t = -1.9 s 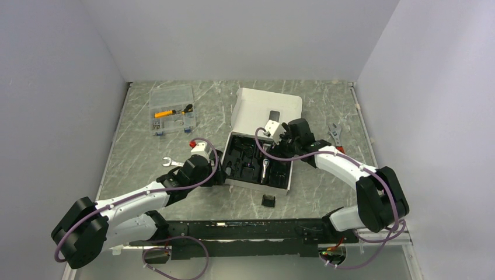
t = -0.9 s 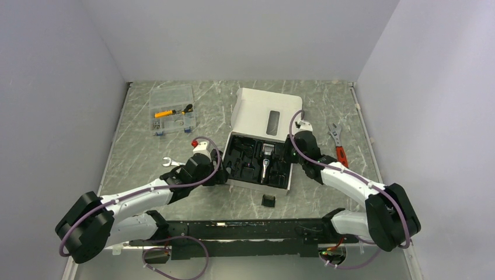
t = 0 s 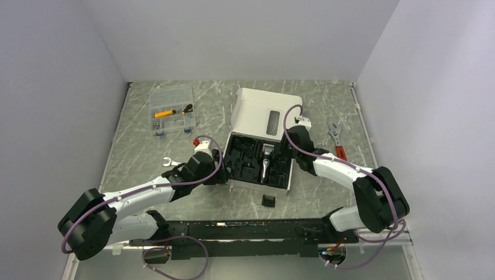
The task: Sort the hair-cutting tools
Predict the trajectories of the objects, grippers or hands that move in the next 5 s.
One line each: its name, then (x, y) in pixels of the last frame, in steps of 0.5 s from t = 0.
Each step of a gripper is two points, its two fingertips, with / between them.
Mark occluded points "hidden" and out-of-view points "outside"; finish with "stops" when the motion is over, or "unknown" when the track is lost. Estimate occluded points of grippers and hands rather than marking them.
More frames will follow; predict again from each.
robot's right gripper: (278, 146)/(285, 148) (271, 146)/(287, 149) (274, 148)/(284, 150) (276, 148)/(281, 148) (267, 152)/(279, 150) (270, 150)/(287, 150) (269, 147)/(285, 150) (269, 148)/(281, 150) (265, 147)/(277, 149) (248, 163)/(260, 164) (243, 164)/(255, 165)

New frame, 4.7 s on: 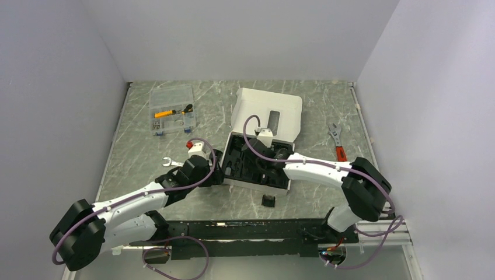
robot's left gripper: (208, 176)/(224, 174) (208, 176)/(224, 174) (207, 176)/(223, 174) (206, 176)/(222, 174) (206, 176)/(222, 174) (201, 176)/(218, 174) (201, 174)/(218, 172) (224, 175)/(237, 177) (237, 176)/(248, 181) (230, 171)/(242, 175) (225, 172)/(238, 175)
robot's right gripper: (245, 164)/(256, 165) (239, 164)/(255, 164) (239, 161)/(255, 160) (247, 164)/(255, 160) (246, 171)/(248, 170) (251, 164)/(259, 160) (280, 155)/(295, 158) (287, 163)/(300, 169) (294, 162)/(306, 168) (296, 162)/(306, 167) (270, 154)/(285, 151)

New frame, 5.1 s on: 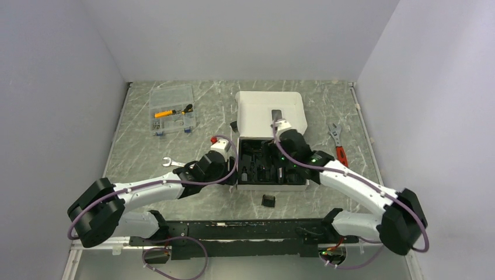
robot's right gripper: (261, 160)/(276, 155) (256, 172)/(267, 167) (257, 175)/(265, 172) (258, 173)/(260, 172) (261, 166)/(261, 166) (257, 173)/(273, 164) (260, 180)/(274, 167) (259, 178)/(272, 166) (259, 174)/(273, 163) (260, 163)/(276, 155) (255, 164)/(271, 155)

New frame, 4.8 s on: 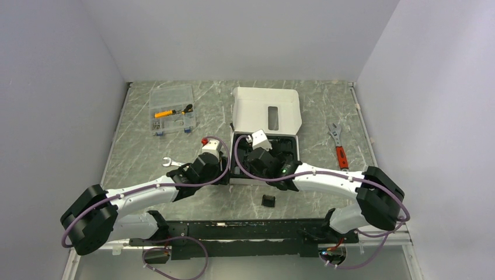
white hair clipper box with open lid and black tray: (265, 135) (265, 135) (265, 135) (261, 132) (257, 131) (257, 131) (256, 131) (255, 132) (252, 132) (245, 131) (244, 131)
robot's left gripper: (216, 172)/(230, 174) (216, 172)/(230, 174) (216, 173)/(230, 174) (217, 172)/(230, 174) (217, 173)/(230, 174) (217, 173)/(230, 174) (217, 173)/(230, 174) (219, 174)/(231, 176) (224, 177)/(235, 179) (227, 178)/(236, 180) (231, 178)/(240, 180)
robot's right gripper: (259, 162)/(275, 154) (256, 174)/(269, 163) (255, 172)/(268, 162) (258, 165)/(269, 159) (262, 158)/(275, 152) (248, 170)/(262, 166) (244, 166)/(257, 168) (246, 163)/(258, 169) (247, 160)/(258, 168) (244, 158)/(254, 166) (242, 155)/(254, 161)

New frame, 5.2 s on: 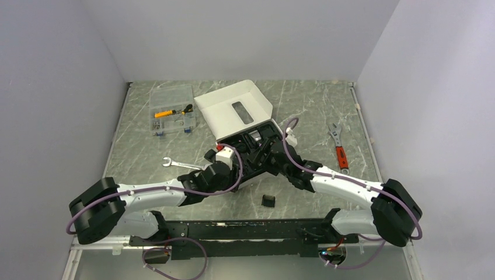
robot's left gripper: (232, 178)/(241, 180) (226, 167)/(245, 172) (201, 149)/(220, 143) (217, 142)/(229, 139) (227, 151)/(234, 151) (224, 161)/(232, 162) (196, 146)/(214, 137) (202, 132)/(220, 123) (198, 147)/(215, 137) (210, 156)/(227, 152) (212, 151)/(229, 148)
robot's right gripper: (249, 156)/(261, 163) (270, 151)/(284, 159) (278, 155)/(293, 162) (276, 158)/(291, 163) (280, 161)/(295, 168) (282, 164)/(297, 172) (282, 164)/(296, 170) (282, 163)/(297, 169) (283, 157)/(297, 164) (280, 151)/(295, 157) (272, 137)/(287, 143)

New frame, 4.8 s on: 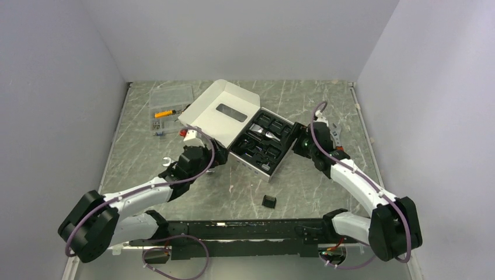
robot's left gripper: (211, 153)/(228, 150) (216, 149)/(234, 147) (221, 153)/(238, 153) (222, 155)/(238, 156) (221, 158)/(238, 159) (221, 159)/(237, 159) (219, 159)/(236, 159) (219, 157)/(235, 157) (215, 165)/(232, 165) (212, 167)/(228, 167) (211, 168)/(227, 168)
robot's right gripper: (281, 141)/(296, 147) (266, 141)/(281, 147) (262, 148)/(278, 154) (261, 146)/(276, 155) (266, 149)/(276, 155) (268, 150)/(276, 154) (267, 148)/(275, 152) (270, 145)/(279, 145) (263, 151)/(269, 145) (267, 150)/(271, 142) (270, 152)/(273, 145)

